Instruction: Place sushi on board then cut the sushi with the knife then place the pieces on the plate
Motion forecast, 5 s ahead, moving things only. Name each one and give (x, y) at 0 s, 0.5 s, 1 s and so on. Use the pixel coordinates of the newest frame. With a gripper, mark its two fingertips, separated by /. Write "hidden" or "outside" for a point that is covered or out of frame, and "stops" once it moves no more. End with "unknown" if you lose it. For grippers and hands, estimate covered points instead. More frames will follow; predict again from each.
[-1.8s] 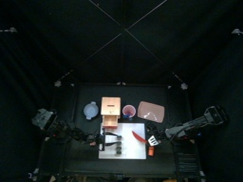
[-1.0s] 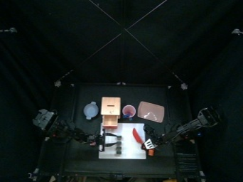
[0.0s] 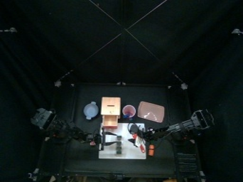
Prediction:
dark green sushi piece: (119, 138) (119, 138) (119, 138) (119, 138) (125, 135) (139, 128) (144, 114) (143, 110) stops
left gripper: (117, 135)/(117, 142) (113, 129)/(113, 136) (110, 126)/(110, 133) (108, 125)/(108, 132) (107, 125)/(108, 131) (107, 125)/(108, 131) (108, 126)/(109, 132) (109, 127)/(109, 133) (108, 127)/(109, 133) (108, 126)/(109, 132) (107, 125)/(108, 131)
right gripper: (128, 140)/(131, 136) (125, 141)/(125, 134) (121, 141)/(121, 135) (119, 140)/(119, 135) (124, 137)/(125, 133) (138, 130)/(140, 126) (144, 116)/(145, 112) (143, 112)/(144, 107) (135, 123)/(137, 118) (126, 138)/(128, 133) (120, 146)/(121, 140)

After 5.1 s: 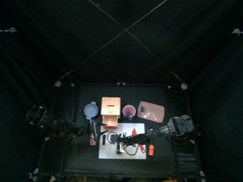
dark green sushi piece: (119, 144) (119, 144) (119, 143) (133, 132) (142, 123) (144, 117) (147, 111) stops
right gripper: (118, 146)/(119, 141) (118, 146)/(119, 142) (119, 145)/(120, 141) (132, 134)/(134, 130) (141, 125)/(143, 122) (144, 118)/(146, 115) (146, 112)/(148, 109) (138, 125)/(140, 121) (130, 139)/(131, 134) (122, 150)/(123, 144) (119, 150)/(120, 145)

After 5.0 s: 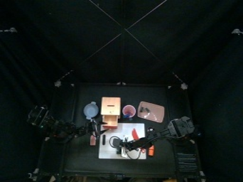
dark green sushi piece: (119, 149) (119, 149) (126, 142) (142, 128) (153, 118) (154, 115) stops
right gripper: (119, 150)/(120, 145) (119, 150)/(120, 147) (125, 144)/(126, 141) (141, 130)/(143, 127) (152, 119)/(155, 116) (153, 117)/(155, 113) (152, 116)/(154, 111) (149, 116)/(152, 112) (137, 136)/(139, 132) (125, 148)/(126, 144) (120, 154)/(121, 149)

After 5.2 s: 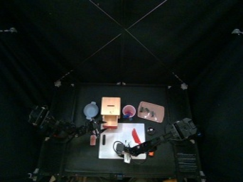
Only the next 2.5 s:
dark green sushi piece: (119, 153) (119, 153) (134, 141) (149, 128) (157, 116) (158, 114)
right gripper: (119, 155)/(120, 150) (119, 155)/(120, 151) (134, 142)/(135, 139) (148, 130)/(151, 127) (157, 118)/(159, 115) (157, 116)/(159, 112)

